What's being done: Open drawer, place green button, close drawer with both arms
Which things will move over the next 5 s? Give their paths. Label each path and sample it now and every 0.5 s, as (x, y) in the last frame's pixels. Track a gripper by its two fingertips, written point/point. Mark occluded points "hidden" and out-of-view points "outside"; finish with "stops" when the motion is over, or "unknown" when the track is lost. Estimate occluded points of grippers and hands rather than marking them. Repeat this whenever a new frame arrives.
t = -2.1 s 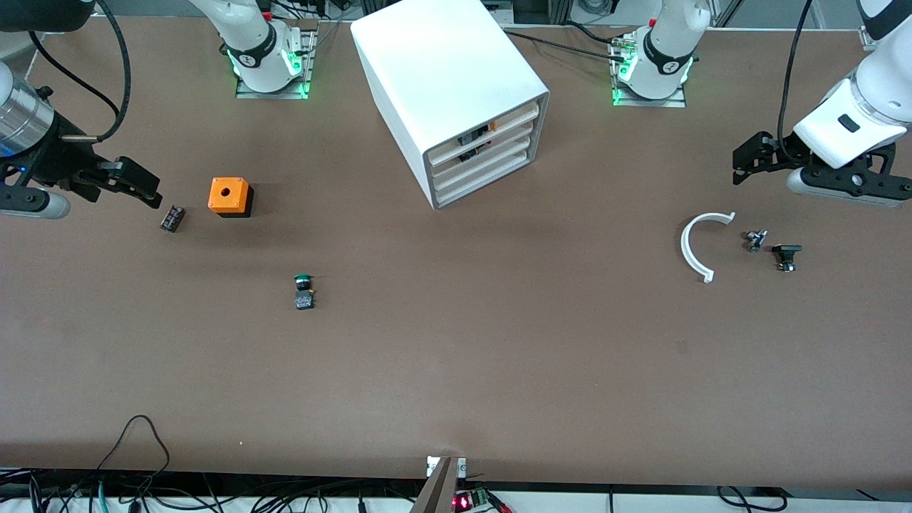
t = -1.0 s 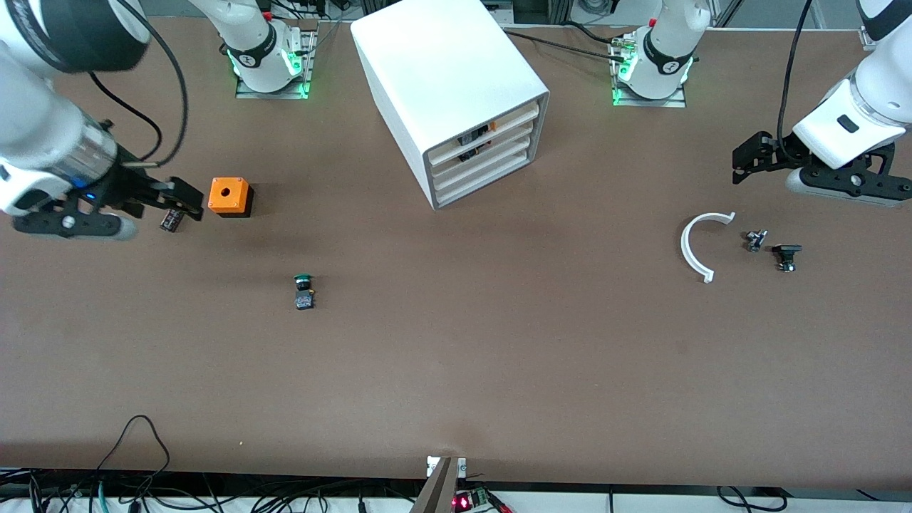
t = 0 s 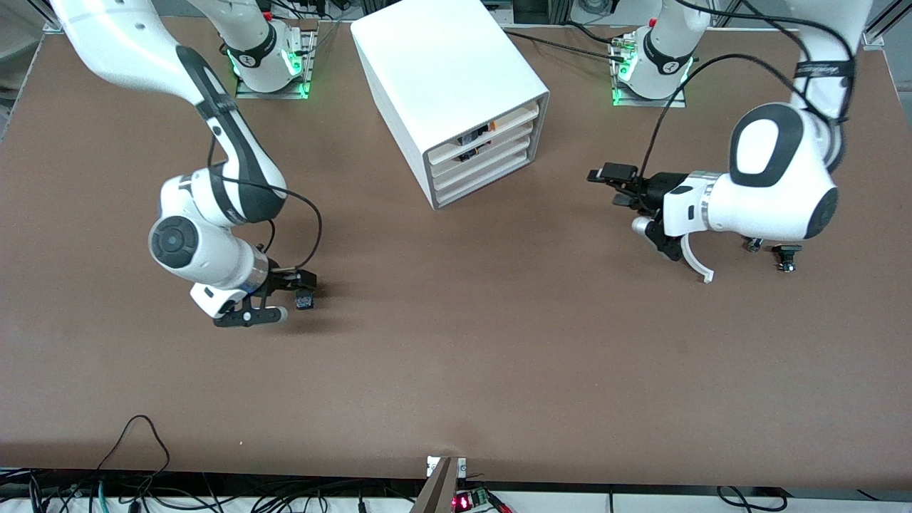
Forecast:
green button: (304, 292) (304, 292) (304, 291) (305, 287) (307, 279) (315, 264) (381, 247) (446, 227) (473, 223) (499, 220) (506, 221)
white drawer: (466, 144) (466, 144) (466, 144) (466, 144) (468, 146) (473, 152) (499, 185) stops
robot's left gripper: (589, 177)/(612, 198) (537, 170)/(545, 192) (520, 158)/(522, 176) (506, 147)/(506, 162) (504, 152)/(504, 155) (516, 171)/(517, 175) (545, 206)/(546, 210) (554, 215)/(558, 225) (592, 224)/(603, 241) (647, 218)/(678, 233) (681, 223)/(731, 241)
robot's right gripper: (270, 291)/(309, 288) (293, 297)/(327, 294) (304, 298)/(320, 296) (301, 299)/(318, 298) (296, 282)/(315, 283) (299, 272)/(319, 277) (369, 246)/(387, 257) (434, 222)/(449, 236) (483, 208)/(494, 223) (502, 212)/(511, 227) (488, 216)/(509, 247)

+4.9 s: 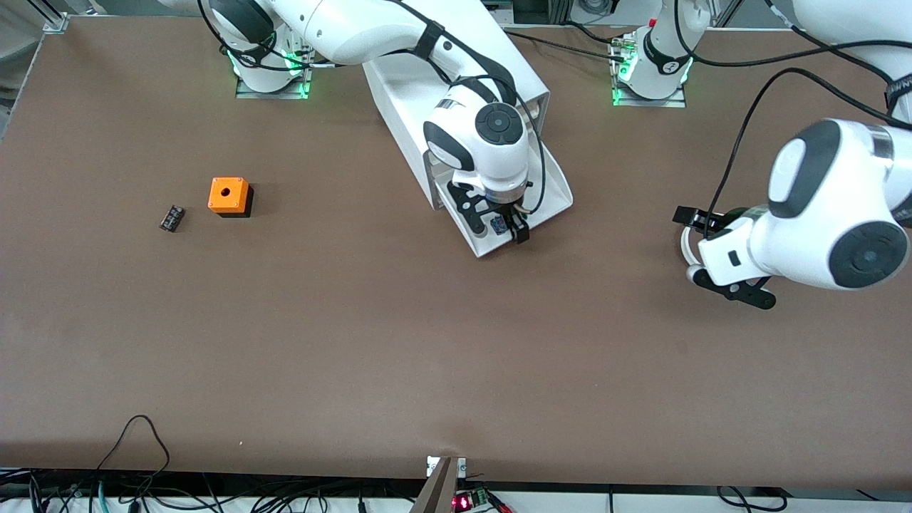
white drawer: (503, 190) (503, 190) (503, 190) (503, 190) (503, 190) (500, 186) (488, 171) (475, 155) (466, 144) stops
robot's left gripper: (682, 218)/(728, 234) (676, 248)/(728, 257) (617, 281)/(661, 272) (537, 268)/(572, 252) (518, 250)/(550, 232) (511, 241)/(542, 224) (487, 212)/(519, 197) (476, 190)/(509, 177) (470, 182)/(503, 169) (484, 179)/(520, 165) (559, 205)/(605, 198)
robot's right gripper: (497, 208)/(515, 238) (426, 249)/(459, 275) (300, 284)/(342, 301) (212, 280)/(261, 288) (169, 256)/(221, 259) (125, 212)/(178, 215) (102, 185)/(157, 187) stops

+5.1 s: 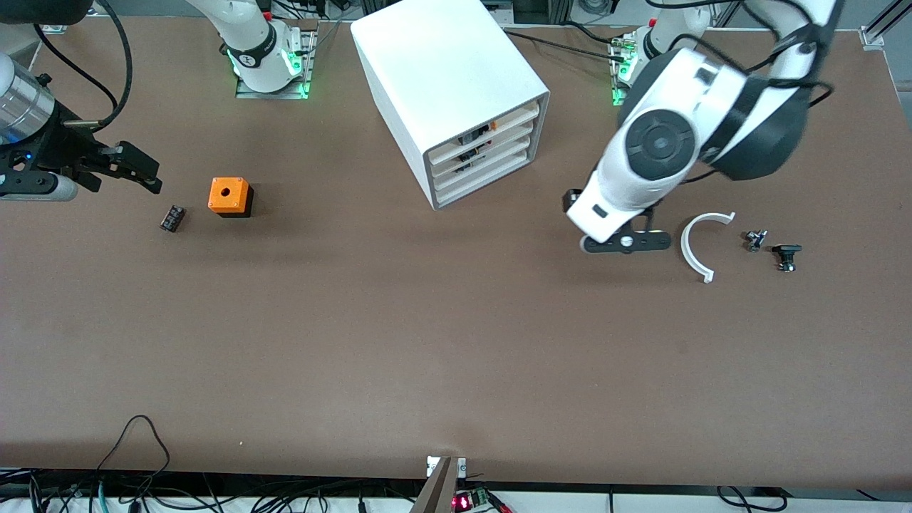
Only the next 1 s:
robot's left gripper: (579, 208)/(629, 205) (647, 216)/(704, 221) (729, 198)/(785, 206)

